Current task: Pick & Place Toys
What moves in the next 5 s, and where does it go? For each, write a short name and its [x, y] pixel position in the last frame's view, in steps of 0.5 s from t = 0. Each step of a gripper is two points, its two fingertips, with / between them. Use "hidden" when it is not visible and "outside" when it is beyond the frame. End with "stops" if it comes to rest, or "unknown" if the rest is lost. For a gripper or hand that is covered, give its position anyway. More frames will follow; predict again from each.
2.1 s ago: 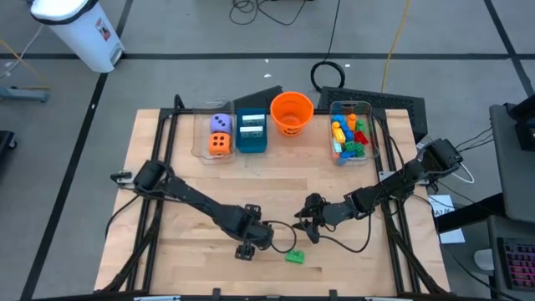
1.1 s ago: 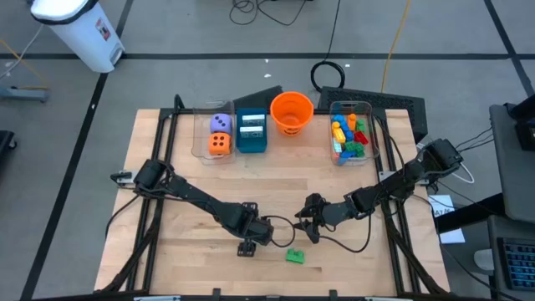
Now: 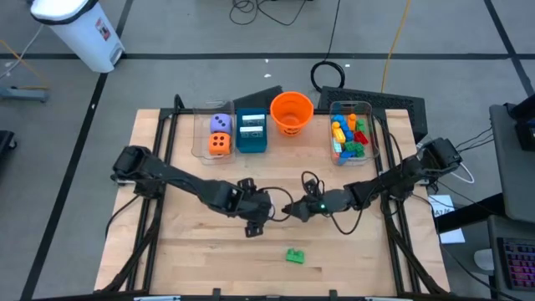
small white box: [262, 210] [267, 206] hidden hidden hidden hidden [272, 208] [274, 207] [277, 204] stops
robot's left gripper: [260, 199]/[264, 218] [268, 193]/[272, 212] [272, 193]/[276, 212] [273, 191]/[277, 210] [273, 192]/[277, 212] [280, 183]/[284, 205] [278, 186]/[282, 206] [276, 192]/[279, 208] [276, 196]/[278, 207] stops
robot's right gripper: [282, 211]/[285, 209] [279, 204]/[282, 202] [278, 202]/[281, 201] [279, 202]/[281, 201] [279, 201]/[280, 200] [279, 202]/[279, 201] [283, 212]/[282, 208] [282, 212]/[281, 208] [285, 207]/[284, 203] stops

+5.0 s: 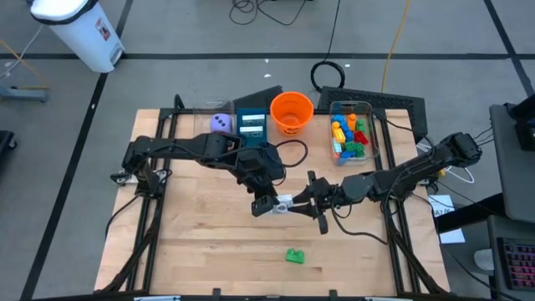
small white box: [279, 204] [277, 202] [264, 176] [254, 128] [252, 132] [252, 134] [252, 136] [254, 137] stops
robot's left gripper: [277, 200]/[277, 205] [276, 200]/[277, 204] [263, 175]/[263, 180] [253, 129]/[254, 134] [252, 129]/[252, 133] [251, 129]/[252, 133] [253, 132]/[253, 136] [255, 135]/[255, 139] stops
robot's right gripper: [287, 207]/[287, 202] [290, 206]/[289, 195] [303, 190]/[302, 178] [301, 176]/[303, 166] [302, 164]/[306, 157] [304, 167]/[309, 162] stops

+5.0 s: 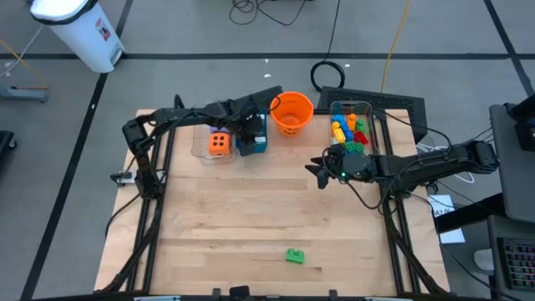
robot's left gripper: [255, 139]/[256, 143] [255, 139]/[255, 143] [255, 139]/[255, 143] [255, 140]/[256, 144] [255, 139]/[256, 144] [255, 137]/[256, 146] [255, 132]/[257, 141] [244, 93]/[248, 104] [209, 102]/[211, 114] [217, 149]/[216, 159] [227, 170]/[224, 181]
robot's right gripper: [305, 165]/[310, 160] [305, 165]/[310, 160] [305, 165]/[310, 160] [305, 165]/[310, 160] [305, 165]/[310, 160] [305, 165]/[310, 160] [305, 165]/[310, 160] [303, 163]/[308, 157] [301, 159]/[305, 155] [289, 180]/[289, 173] [278, 241]/[278, 229]

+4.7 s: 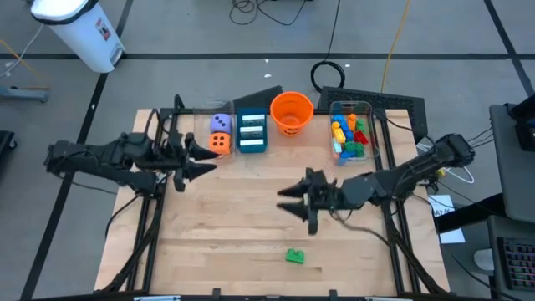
green toy brick: [294, 256] hidden [294, 256] [294, 256] [294, 256] [294, 256] [291, 245] [282, 219] [276, 190] [281, 156] [286, 156]
robot's left gripper: [219, 155]/[218, 166] [233, 191]/[229, 202] [237, 220]/[233, 231] [234, 218]/[231, 230] [234, 218]/[232, 229] [235, 216]/[233, 227] [236, 217]/[234, 228] [239, 210]/[238, 221] [244, 176]/[244, 179] [266, 153]/[268, 155] [281, 144]/[286, 147]
robot's right gripper: [278, 200]/[278, 190] [279, 268]/[279, 256] [289, 272]/[290, 262] [292, 265]/[293, 254] [299, 264]/[301, 247] [298, 264]/[301, 248] [296, 260]/[298, 250] [288, 252]/[289, 242] [278, 194]/[280, 183] [282, 158]/[285, 148] [291, 162]/[293, 151]

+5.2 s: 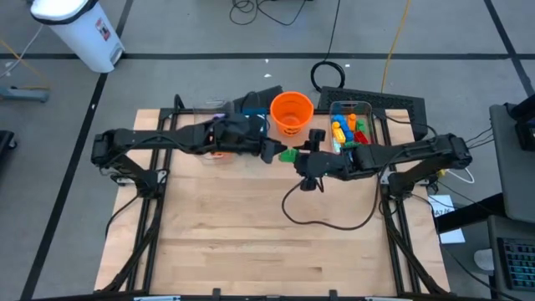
robot's left gripper: [281, 143]/[287, 147] [286, 152]/[292, 156] [286, 154]/[292, 158] [287, 156]/[291, 159] [288, 156]/[291, 161] [291, 147]/[293, 155] [292, 150]/[294, 159] stops

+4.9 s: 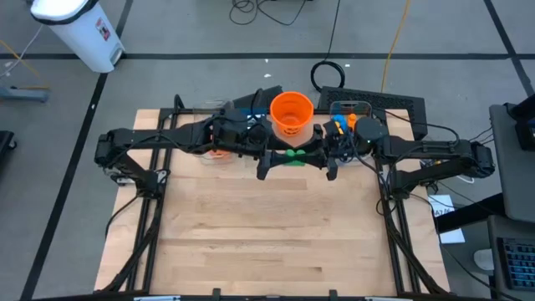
green toy brick: [294, 157] [295, 156] [316, 149] [337, 143] [355, 138] [358, 138] [361, 137] [363, 137] stops
robot's left gripper: [293, 150]/[294, 160] [293, 141]/[294, 150] [280, 118]/[281, 128] [271, 112]/[272, 123] [271, 117]/[272, 127] [271, 117]/[272, 128] [271, 117]/[272, 128] [271, 116]/[272, 126] [247, 98]/[248, 109] [187, 83]/[187, 95] [201, 102]/[202, 112]
robot's right gripper: [294, 156]/[292, 151] [295, 155]/[294, 149] [309, 141]/[309, 136] [338, 124]/[342, 119] [348, 131]/[353, 128] [358, 133]/[364, 132] [360, 135]/[365, 135] [357, 135]/[367, 133] [348, 118]/[356, 114] [377, 106]/[381, 103] [386, 115]/[388, 114]

